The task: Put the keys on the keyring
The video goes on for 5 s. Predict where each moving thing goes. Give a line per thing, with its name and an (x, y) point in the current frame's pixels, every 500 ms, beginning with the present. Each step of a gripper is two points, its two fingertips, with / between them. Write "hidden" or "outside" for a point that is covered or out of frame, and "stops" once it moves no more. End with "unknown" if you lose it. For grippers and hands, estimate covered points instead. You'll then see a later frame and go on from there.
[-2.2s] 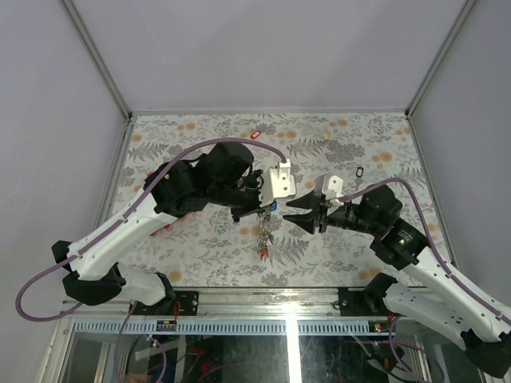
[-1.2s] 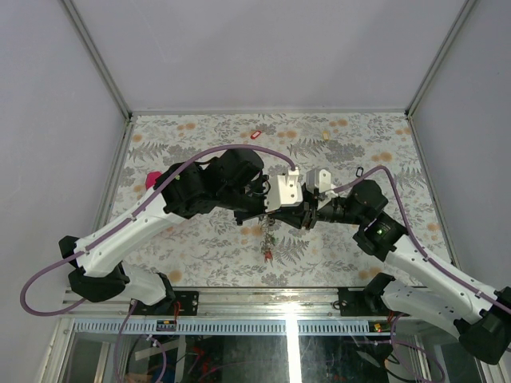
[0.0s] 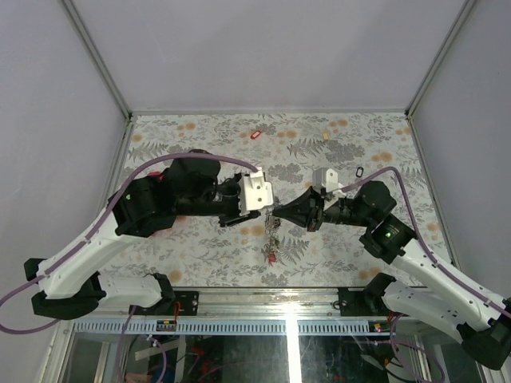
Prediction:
large metal keyring with tagged keys: (271, 226) (277, 224) (276, 225) (276, 225) (278, 224) (282, 223) (285, 220) (286, 218) (285, 222) stops
robot's left gripper: (261, 202)/(262, 214) (268, 201)/(270, 214) (273, 206)/(274, 213) (274, 210)/(274, 211) (274, 211)/(274, 211) (278, 212)/(278, 213) (282, 210)/(282, 210) (282, 204)/(283, 212) (283, 204)/(285, 215) (289, 212)/(289, 213) (287, 213)/(287, 214)
robot's right gripper: (273, 211)/(273, 211) (277, 209)/(277, 209) (277, 209)/(277, 209) (277, 209)/(277, 209) (280, 210)/(280, 210) (282, 206)/(282, 206) (288, 199)/(288, 199) (288, 201)/(288, 201) (288, 207)/(288, 207) (288, 207)/(288, 207) (294, 211)/(296, 198)

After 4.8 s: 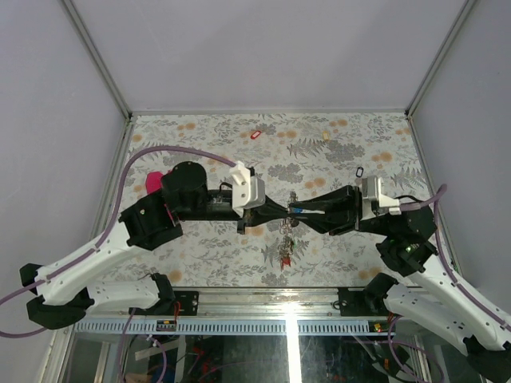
large metal keyring with tagged keys: (288, 224) (277, 223) (272, 238) (270, 234) (271, 236) (271, 234) (277, 227) (279, 227) (279, 225) (283, 224) (285, 226)
robot's left gripper: (290, 213)/(290, 213) (279, 213)/(279, 213) (270, 220)/(270, 220) (269, 219)/(269, 219) (269, 219)/(269, 219) (271, 210)/(271, 219) (265, 203)/(267, 217) (270, 201)/(272, 215) (277, 209)/(277, 222) (278, 216)/(278, 217) (278, 215)/(278, 215)
robot's right gripper: (290, 212)/(291, 204) (290, 212)/(294, 199) (281, 220)/(283, 207) (275, 222)/(276, 211) (272, 219)/(273, 214) (273, 219)/(273, 219) (280, 213)/(280, 213) (284, 211)/(284, 211) stops

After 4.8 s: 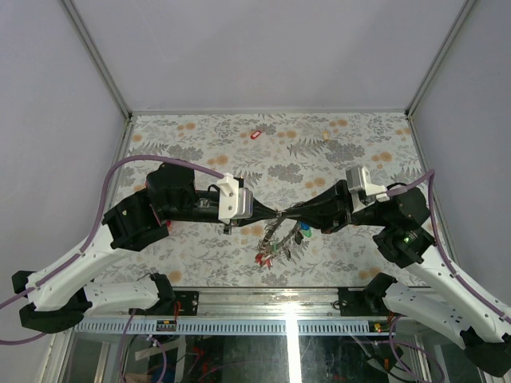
large metal keyring with tagged keys: (283, 227) (287, 222) (287, 223) (287, 223) (288, 223) (285, 220) (277, 226) (263, 224) (265, 227) (268, 229) (271, 228)
robot's left gripper: (278, 215)/(278, 216) (279, 212)/(279, 213) (282, 205)/(282, 212) (278, 195)/(279, 208) (286, 203)/(287, 208) (286, 208)/(286, 208) (276, 216)/(276, 216) (266, 215)/(267, 215) (267, 216)/(267, 216) (266, 216)/(266, 216) (262, 204)/(263, 216)
robot's right gripper: (283, 212)/(283, 212) (285, 207)/(285, 207) (288, 200)/(288, 200) (287, 202)/(287, 202) (287, 203)/(287, 203) (287, 203)/(288, 197) (288, 210)/(290, 200) (277, 220)/(279, 210) (270, 216)/(271, 208) (268, 217)/(268, 215) (270, 218)/(270, 218)

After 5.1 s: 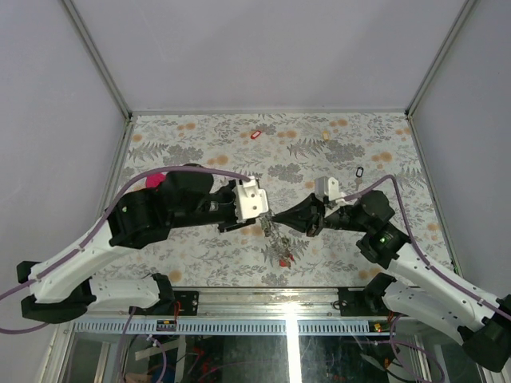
large metal keyring with tagged keys: (272, 228) (271, 227) (276, 223) (278, 221) (277, 221) (282, 226) (275, 227) (276, 240) (276, 239) (285, 224) (286, 224)
robot's left gripper: (259, 203)/(261, 216) (270, 200)/(273, 209) (274, 204)/(275, 214) (278, 207)/(278, 215) (283, 208)/(283, 213) (286, 213)/(286, 214) (280, 218)/(280, 218) (278, 227)/(278, 227) (277, 230)/(277, 231) (277, 224)/(277, 224) (276, 217)/(276, 218)
robot's right gripper: (273, 217)/(273, 217) (277, 212)/(277, 212) (279, 208)/(279, 208) (281, 206)/(281, 206) (280, 208)/(280, 208) (287, 213)/(288, 204) (295, 226)/(303, 199) (275, 227)/(283, 195) (262, 226)/(264, 199) (264, 213)/(264, 209) (274, 209)/(275, 202)

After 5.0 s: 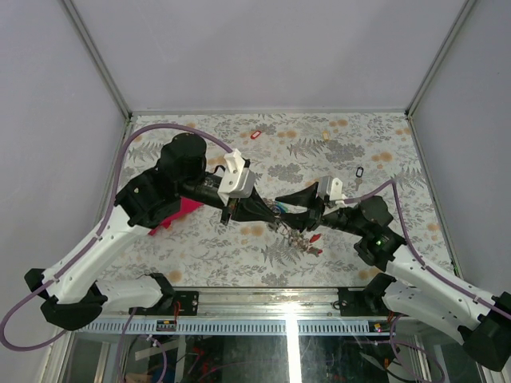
large metal keyring with tagged keys: (286, 224) (278, 238) (272, 241) (270, 227) (275, 224) (281, 222) (285, 219) (285, 219) (285, 216) (281, 201) (278, 187)
robot's left gripper: (277, 219)/(277, 219) (279, 226)/(278, 226) (280, 229)/(280, 229) (279, 221)/(279, 221) (275, 205)/(272, 220) (273, 192)/(274, 222) (277, 199)/(277, 224) (280, 211)/(280, 216) (279, 208)/(280, 213) (273, 195)/(274, 199) (266, 182)/(269, 185)
robot's right gripper: (273, 213)/(276, 198) (273, 230)/(277, 198) (268, 227)/(269, 208) (269, 222)/(269, 216) (274, 216)/(274, 214) (280, 217)/(281, 214) (284, 212)/(284, 210) (284, 210)/(285, 208) (304, 212)/(312, 191) (318, 180)/(329, 171) (306, 177)/(319, 173)

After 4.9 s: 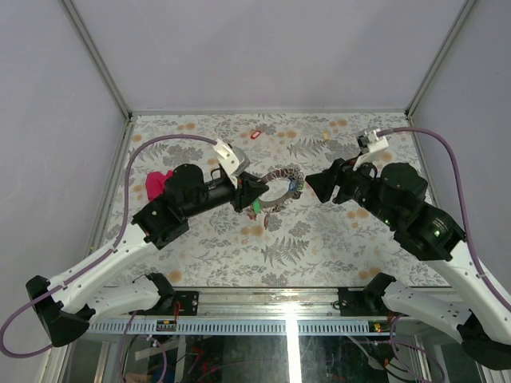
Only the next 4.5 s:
robot's right gripper: (308, 177)/(323, 171) (288, 173)/(295, 171) (281, 169)/(285, 168) (278, 168)/(282, 167) (278, 167)/(279, 167) (281, 167)/(281, 166) (283, 168)/(288, 164) stops

